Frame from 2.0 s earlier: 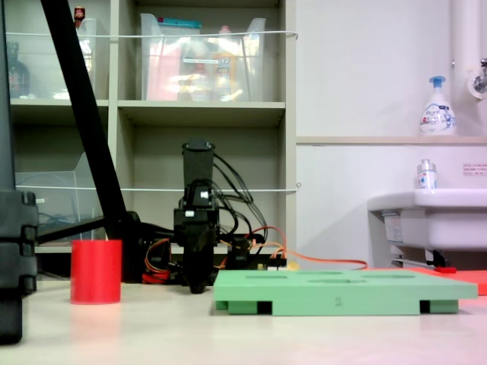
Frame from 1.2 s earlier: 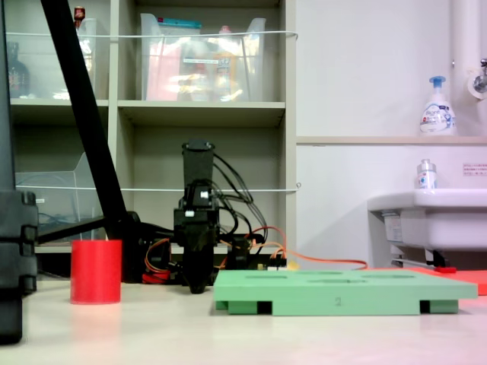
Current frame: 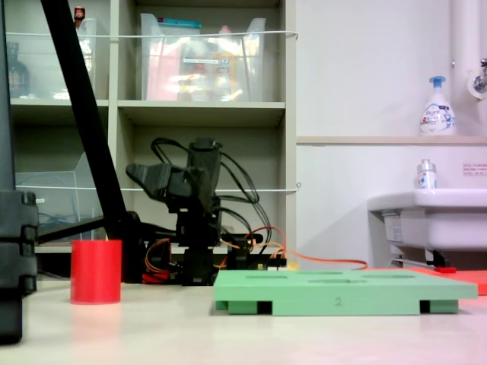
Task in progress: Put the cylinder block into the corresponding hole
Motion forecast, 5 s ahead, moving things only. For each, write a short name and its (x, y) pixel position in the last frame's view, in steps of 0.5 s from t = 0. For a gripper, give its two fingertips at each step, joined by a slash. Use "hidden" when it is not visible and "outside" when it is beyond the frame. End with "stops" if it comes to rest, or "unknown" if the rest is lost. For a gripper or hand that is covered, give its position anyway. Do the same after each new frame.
red cylinder block: (96, 271) (96, 271) (92, 271) (86, 272) (73, 272) (72, 272) (106, 226) (205, 176) (290, 188) (309, 219) (310, 236)
black robot gripper: (130, 169)/(126, 170) (126, 217)/(105, 222) (109, 241)/(73, 242) (90, 252)/(50, 254) (78, 254)/(40, 257) (79, 255)/(42, 257) (120, 207)/(75, 212) (229, 162)/(175, 164) (316, 178)/(270, 172) (334, 209)/(296, 202) (336, 225)/(299, 219)

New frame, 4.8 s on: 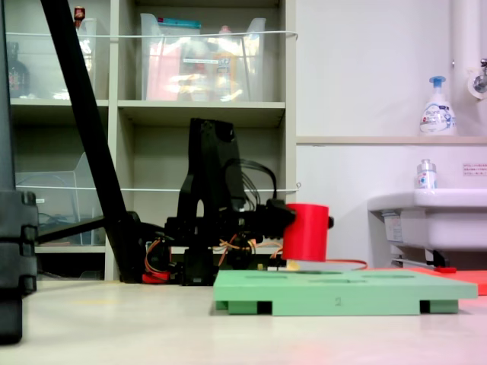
red cylinder block: (306, 233) (316, 240) (321, 243) (321, 243) (320, 244) (319, 245) (319, 248) (319, 249) (320, 249) stops
black robot gripper: (332, 222)/(294, 216) (343, 230)/(306, 223) (348, 236)/(310, 230) (348, 242)/(310, 236) (346, 249)/(309, 244) (344, 255)/(307, 251) (343, 258)/(306, 255) (343, 259)/(307, 257) (346, 258)/(310, 256) (349, 258)/(314, 255) (350, 258)/(314, 254)

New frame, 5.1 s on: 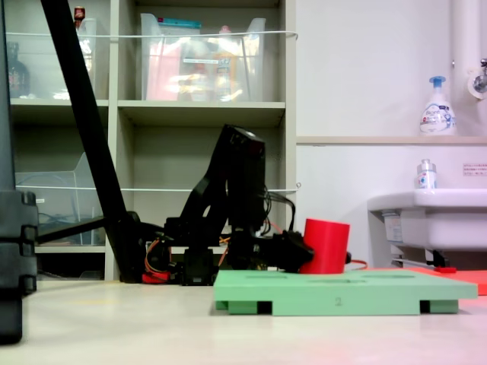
red cylinder block: (324, 249) (325, 248) (323, 257) (321, 265) stops
black robot gripper: (350, 258)/(314, 254) (350, 256)/(313, 253) (352, 255)/(305, 251) (355, 253)/(298, 248) (355, 253)/(295, 248) (324, 255)/(301, 253) (309, 212)/(302, 210) (260, 158)/(252, 154) (231, 195)/(224, 192) (209, 255)/(204, 253) (194, 291)/(190, 291)

